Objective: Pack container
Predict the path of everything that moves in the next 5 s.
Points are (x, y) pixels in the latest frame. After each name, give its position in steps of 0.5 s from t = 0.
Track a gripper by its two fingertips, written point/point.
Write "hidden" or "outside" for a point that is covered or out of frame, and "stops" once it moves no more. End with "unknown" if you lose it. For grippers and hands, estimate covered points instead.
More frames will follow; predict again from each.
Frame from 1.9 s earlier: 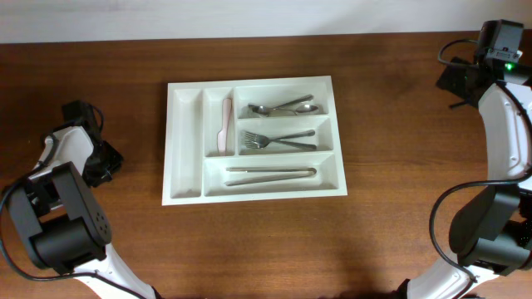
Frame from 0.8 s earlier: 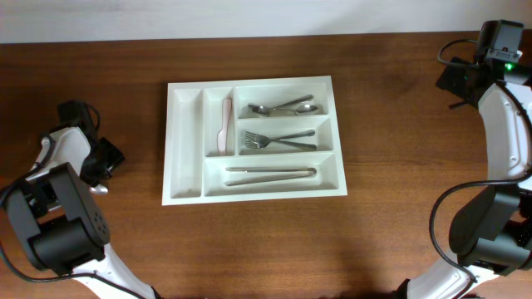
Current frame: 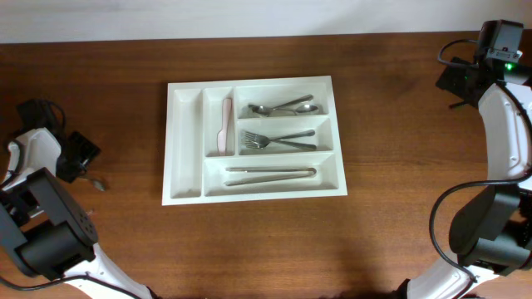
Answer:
short small metal teaspoon: (88, 179) (88, 184) (88, 187) (88, 187) (88, 187) (87, 178) (102, 148) (151, 123) (188, 125) (196, 126) (196, 126)
robot's left gripper: (79, 172)/(94, 156) (78, 176)/(93, 159) (82, 189)/(97, 172) (91, 202)/(105, 184) (95, 193)/(100, 186) (95, 192)/(101, 184) (94, 147)/(101, 141) (162, 128)/(170, 125) (170, 133)/(192, 130) (157, 151)/(188, 146) (105, 153)/(138, 137)

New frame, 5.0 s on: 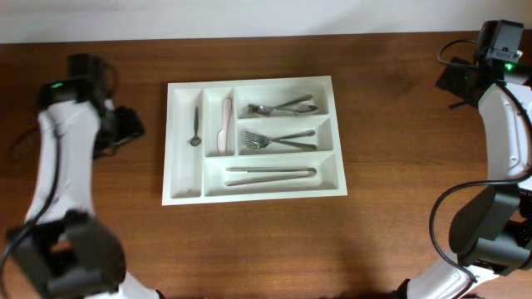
longer shiny metal teaspoon: hidden hidden (64, 227) (64, 227) (64, 227) (64, 227) (64, 227) (65, 227) (69, 222) (74, 214) (76, 204)
robot's left gripper: (105, 153)/(138, 137) (97, 212)/(122, 187) (64, 247)/(76, 214) (42, 266)/(43, 233) (36, 260)/(36, 227) (39, 256)/(38, 224) (43, 253)/(43, 225) (43, 250)/(42, 228) (44, 242)/(44, 235) (49, 230)/(49, 227) (60, 215)/(60, 215)

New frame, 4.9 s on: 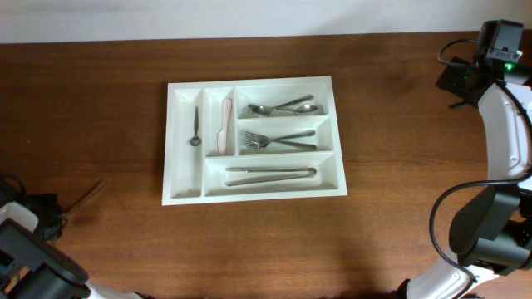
longer shiny metal teaspoon: (76, 204) hidden (129, 122) hidden hidden (181, 140) (184, 146) (187, 150) stops
robot's left gripper: (57, 218)/(57, 218) (76, 197)/(76, 197) (91, 132)/(91, 132) (130, 103)/(130, 103) (154, 101)/(154, 101) (179, 107)/(179, 107) (175, 111)/(192, 118) (152, 86)/(191, 101) (127, 103)/(173, 105) (123, 110)/(169, 109) (118, 131)/(165, 132)

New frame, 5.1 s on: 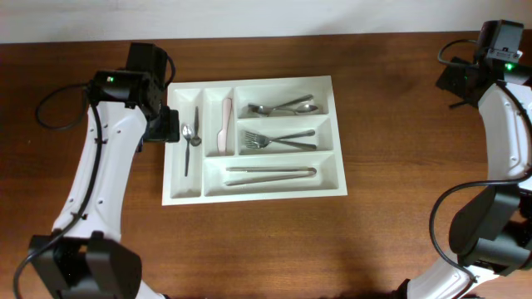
robot's left gripper: (117, 133)/(164, 134) (77, 112)/(136, 99) (113, 159)/(163, 151) (126, 185)/(172, 181) (139, 192)/(183, 190) stops
robot's right gripper: (453, 80)/(491, 101) (453, 80)/(491, 101) (453, 80)/(491, 101) (453, 80)/(491, 101) (453, 80)/(491, 101) (453, 80)/(491, 101) (453, 80)/(491, 101) (453, 80)/(491, 101) (445, 42)/(495, 65) (404, 118)/(452, 131) (390, 162)/(437, 166)

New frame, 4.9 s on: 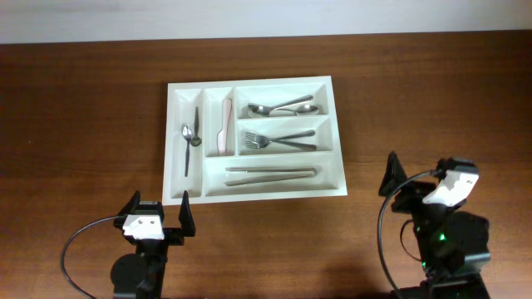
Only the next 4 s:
robot's right gripper: (391, 155)/(437, 161) (380, 181)/(423, 183) (371, 193)/(412, 195) stops

